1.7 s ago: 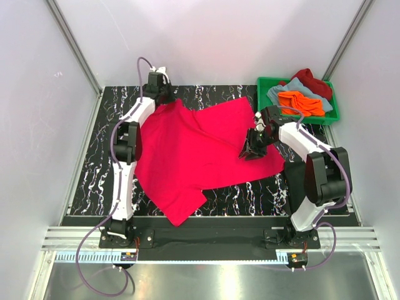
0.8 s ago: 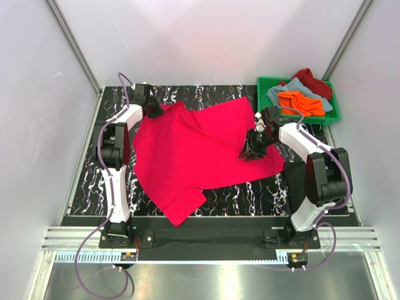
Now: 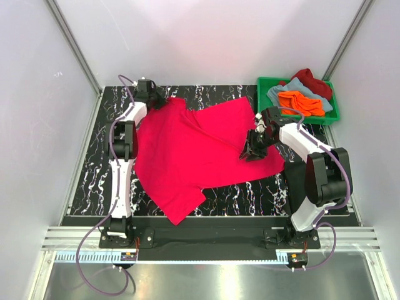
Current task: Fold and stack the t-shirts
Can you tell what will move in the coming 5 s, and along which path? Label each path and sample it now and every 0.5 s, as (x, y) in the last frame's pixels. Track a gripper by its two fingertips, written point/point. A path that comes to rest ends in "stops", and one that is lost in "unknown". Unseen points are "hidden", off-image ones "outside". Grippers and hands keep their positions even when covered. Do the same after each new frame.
bright red t-shirt: (196, 151) (196, 150) (196, 150) (190, 151) (187, 151) (185, 149) (182, 145) stops
robot's left gripper: (166, 101)/(167, 101) (155, 99)/(158, 96) (143, 130)/(145, 129) (125, 147)/(127, 146) (128, 129)/(132, 126) (134, 130)/(137, 127) (132, 119)/(135, 116) (129, 123)/(135, 117) (144, 152)/(153, 146) (142, 189)/(148, 182) (135, 203)/(142, 195)
robot's right gripper: (240, 158)/(246, 160) (241, 159)/(246, 161) (240, 158)/(246, 160) (240, 157)/(246, 159) (238, 137)/(245, 140) (232, 106)/(235, 108) (231, 104)/(233, 106) (229, 100)/(238, 106) (207, 107)/(225, 110) (232, 157)/(249, 163) (239, 159)/(255, 166)

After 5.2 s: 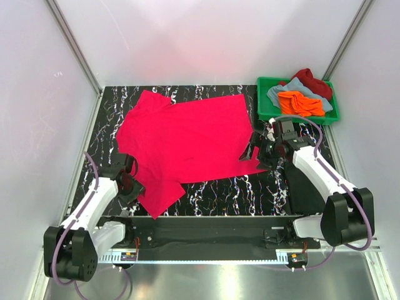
bright red t-shirt: (181, 144) (181, 144) (181, 144) (181, 144) (181, 144) (181, 144) (181, 144) (181, 145) (183, 141) (183, 135) (183, 131)
robot's left gripper: (135, 203)/(142, 195) (136, 201)/(142, 194) (136, 201)/(138, 199) (137, 196)/(137, 196) (139, 194)/(139, 194) (140, 194)/(140, 194) (139, 194)/(139, 194) (136, 196)/(136, 196) (130, 169)/(130, 169) (128, 148)/(128, 148) (126, 143)/(126, 143)
robot's right gripper: (240, 159)/(256, 167) (245, 160)/(260, 169) (255, 165)/(266, 175) (260, 168)/(268, 175) (262, 170)/(267, 174) (262, 169)/(265, 172) (263, 170)/(263, 170) (260, 172)/(260, 172) (260, 158)/(260, 158) (258, 146)/(258, 146) (254, 137)/(254, 137)

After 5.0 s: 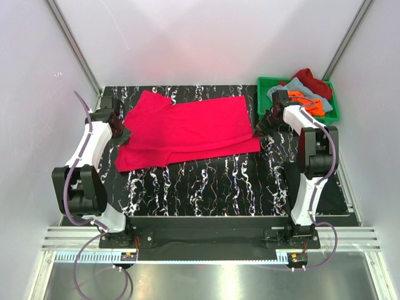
robot's left gripper: (126, 143)/(126, 143) (126, 142)/(126, 142) (125, 144)/(125, 144) (125, 140)/(125, 140) (126, 139)/(126, 139) (124, 141)/(127, 138) (123, 149)/(133, 143) (126, 153)/(129, 151) (126, 155)/(129, 152) (126, 159)/(130, 155) (121, 162)/(125, 158)
robot's right gripper: (254, 136)/(254, 136) (251, 133)/(251, 133) (251, 132)/(251, 132) (250, 133)/(250, 133) (251, 132)/(251, 132) (249, 129)/(252, 131) (227, 126)/(232, 128) (184, 147)/(184, 147) (179, 151)/(179, 151) (177, 148)/(177, 148) (178, 143)/(178, 143)

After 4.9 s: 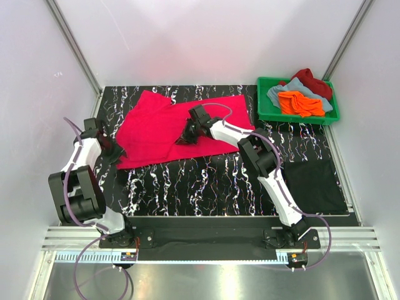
bright red t-shirt: (183, 130) (183, 130) (183, 130) (181, 132) (181, 133) (181, 133) (181, 133) (181, 133) (185, 144) (187, 149) (187, 149)
robot's left gripper: (121, 161)/(125, 157) (119, 168)/(123, 164) (118, 162)/(122, 158) (118, 164)/(122, 160) (115, 166)/(118, 162) (113, 162)/(118, 157) (124, 163)/(128, 157) (125, 164)/(129, 158) (124, 176)/(129, 169) (112, 166)/(123, 154) (118, 126)/(127, 119)
robot's right gripper: (177, 143)/(177, 143) (178, 141)/(178, 141) (178, 145)/(178, 145) (175, 148)/(175, 148) (177, 145)/(177, 145) (188, 145)/(189, 145) (236, 143)/(237, 143) (248, 149)/(248, 149) (252, 165)/(253, 165) (249, 155)/(260, 161) (242, 109)/(252, 114)

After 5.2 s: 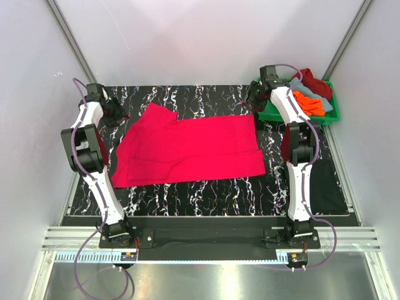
robot's left gripper: (119, 124)/(128, 118) (127, 128)/(136, 122) (126, 129)/(134, 124) (128, 125)/(132, 123) (129, 123)/(130, 122) (128, 123)/(135, 117) (131, 124)/(138, 119) (138, 124)/(139, 123) (139, 122)/(139, 122) (136, 116)/(136, 116) (133, 118)/(133, 118)
robot's right gripper: (243, 106)/(251, 110) (244, 110)/(251, 116) (241, 115)/(248, 119) (241, 113)/(248, 116) (242, 114)/(246, 115) (243, 114)/(246, 115) (243, 114)/(245, 115) (244, 115)/(244, 115) (243, 115)/(243, 115) (244, 112)/(244, 112) (247, 117)/(247, 117)

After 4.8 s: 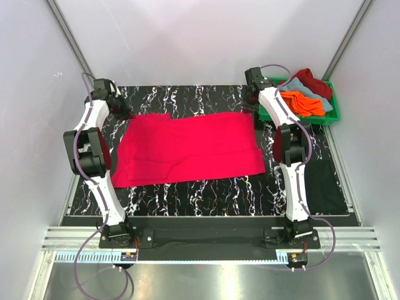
bright red t-shirt: (188, 149) (188, 152) (188, 157) (188, 159) (188, 159) (188, 159) (188, 159) (188, 159) (186, 158) (185, 156) (185, 155)
robot's left gripper: (134, 116)/(134, 116) (130, 123)/(130, 123) (128, 137)/(128, 137) (127, 145)/(127, 145) (121, 154)/(128, 150) (123, 142)/(128, 138) (118, 142)/(127, 137) (120, 144)/(128, 139) (122, 143)/(122, 143) (115, 140)/(120, 136) (113, 128)/(124, 120)
robot's right gripper: (246, 112)/(246, 112) (251, 126)/(251, 126) (252, 133)/(252, 133) (253, 137)/(253, 137) (249, 146)/(256, 148) (244, 128)/(246, 128) (243, 134)/(249, 136) (245, 131)/(250, 133) (250, 135)/(252, 135) (249, 132)/(252, 133) (242, 122)/(254, 125)

